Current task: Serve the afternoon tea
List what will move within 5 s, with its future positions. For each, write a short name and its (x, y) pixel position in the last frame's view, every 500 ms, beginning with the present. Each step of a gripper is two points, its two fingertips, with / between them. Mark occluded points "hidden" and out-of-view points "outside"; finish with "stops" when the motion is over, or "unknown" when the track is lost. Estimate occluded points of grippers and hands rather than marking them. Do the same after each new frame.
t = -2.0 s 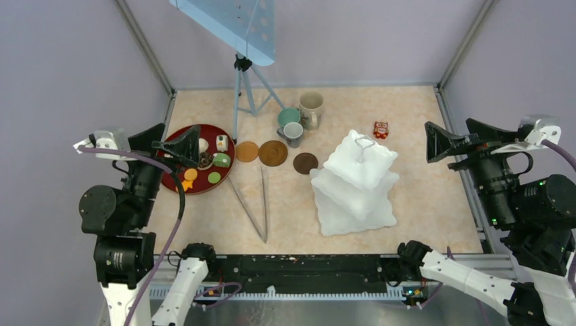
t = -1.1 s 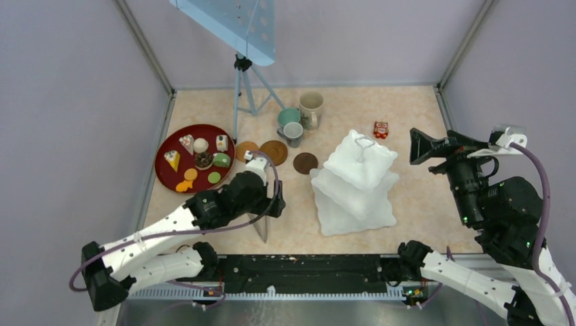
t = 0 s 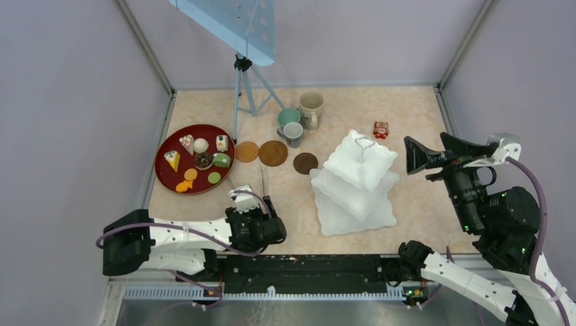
metal tongs: (254, 204) (254, 204) (255, 201) hidden hidden (247, 158) hidden (207, 149) (207, 149) (210, 150) (212, 151)
robot's left gripper: (246, 216)/(271, 209) (245, 212)/(269, 205) (247, 209)/(270, 202) (254, 202)/(271, 198) (263, 179)/(282, 178) (252, 158)/(272, 158) (234, 144)/(253, 143) (211, 143)/(230, 143) (196, 144)/(214, 144) (205, 146)/(220, 147) (209, 148)/(222, 149)
robot's right gripper: (407, 135)/(440, 131) (402, 137)/(434, 132) (398, 139)/(429, 133) (404, 140)/(434, 135) (405, 140)/(435, 135) (397, 138)/(428, 133) (371, 106)/(407, 105) (397, 105)/(431, 112) (381, 111)/(411, 112) stops

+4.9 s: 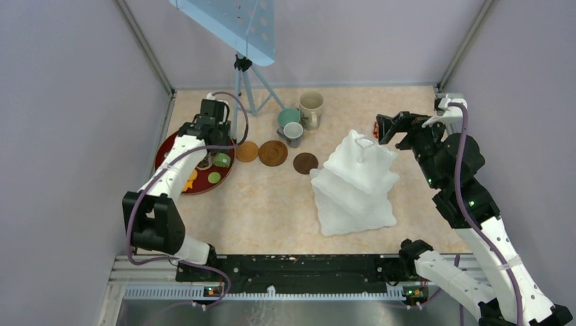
metal tongs: (212, 151) (212, 151) (212, 150) (218, 151) (249, 172) (279, 193) (293, 189) hidden hidden hidden hidden
robot's left gripper: (208, 147)/(222, 148) (213, 149)/(221, 149) (211, 145)/(219, 145) (221, 143)/(229, 145) (269, 175)/(275, 180) (280, 192)/(285, 197) (294, 184)/(298, 190) (301, 188)/(305, 194) (305, 188)/(308, 194) (310, 186)/(313, 192) (308, 180)/(315, 193)
robot's right gripper: (380, 114)/(410, 113) (380, 115)/(409, 114) (380, 115)/(410, 114) (379, 115)/(408, 114) (387, 115)/(419, 113) (407, 110)/(440, 111) (407, 111)/(441, 112) (410, 111)/(443, 114) (409, 117)/(442, 119) stops

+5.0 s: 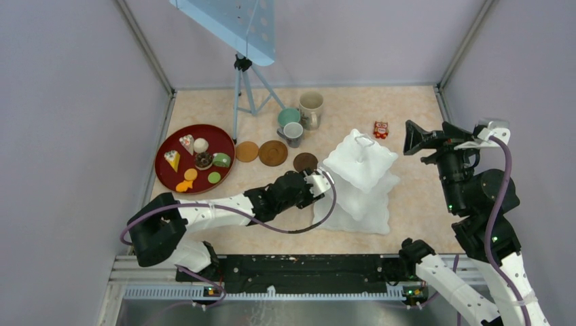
metal tongs: hidden hidden (293, 194) (264, 181) (235, 169) (224, 164) (222, 164) (222, 164) (224, 165) (225, 166) (231, 167)
robot's left gripper: (308, 180)/(315, 193) (305, 181)/(313, 195) (283, 188)/(292, 201) (253, 176)/(264, 183) (229, 160)/(243, 158) (223, 164)/(235, 156) (222, 168)/(233, 157) (222, 168)/(232, 157) (224, 168)/(233, 159) stops
robot's right gripper: (409, 119)/(442, 120) (408, 119)/(441, 120) (404, 120)/(436, 120) (392, 127)/(421, 125) (386, 135)/(414, 131) stops

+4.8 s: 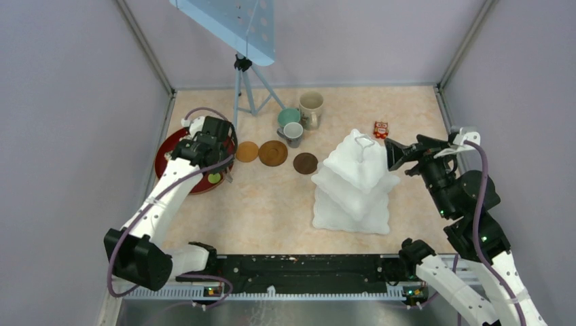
metal tongs: (222, 164) (249, 174) (282, 205) (311, 233) hidden hidden (346, 226) hidden hidden hidden hidden
green roll cake: hidden (272, 157) (310, 194) (344, 225) hidden hidden (368, 213) stops
robot's left gripper: (220, 165)/(226, 162) (248, 171)/(254, 171) (281, 204)/(286, 207) (311, 229)/(316, 235) (334, 224)/(338, 229) (339, 220)/(346, 228) (332, 220)/(343, 233) (318, 218)/(328, 232) (272, 190)/(284, 198) (231, 164)/(245, 165) (185, 152)/(200, 149)
robot's right gripper: (387, 137)/(415, 134) (393, 131)/(423, 130) (399, 128)/(430, 129) (398, 128)/(429, 130) (401, 129)/(431, 131) (400, 131)/(430, 131) (397, 133)/(426, 132) (394, 133)/(423, 132) (386, 133)/(414, 131) (380, 133)/(408, 130) (381, 135)/(409, 132)

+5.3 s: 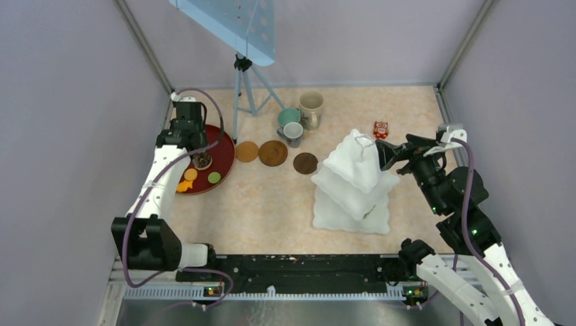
metal tongs: (198, 146) (201, 149) (201, 150) (201, 151) (202, 154) (202, 156) (203, 160) (201, 166) (202, 183) stops
robot's left gripper: (185, 147)/(198, 144) (196, 144)/(208, 142) (194, 145)/(207, 143) (194, 149)/(207, 146) (194, 152)/(208, 149) (195, 153)/(209, 151) (198, 154)/(208, 153) (199, 143)/(207, 142) (197, 142)/(215, 141) (208, 172)/(224, 168) (208, 178)/(216, 176)

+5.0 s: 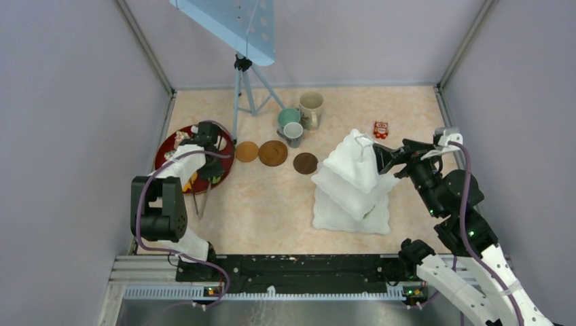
metal tongs: (202, 186) (206, 186) (235, 188) (274, 200) (276, 200) (276, 200) (274, 199) (273, 195) (273, 191) (270, 187) hidden
robot's left gripper: (208, 178)/(215, 176) (212, 177)/(212, 177) (253, 176)/(253, 176) (280, 190)/(286, 190) (271, 189)/(296, 190) (261, 213)/(287, 211) (259, 204)/(284, 200) (259, 197)/(282, 192) (261, 195)/(278, 192) (258, 189)/(275, 188) (242, 168)/(259, 167)
robot's right gripper: (375, 142)/(401, 138) (375, 143)/(401, 139) (374, 143)/(400, 139) (373, 144)/(399, 140) (371, 146)/(395, 141) (371, 150)/(395, 144) (371, 152)/(394, 146) (369, 154)/(392, 148) stops

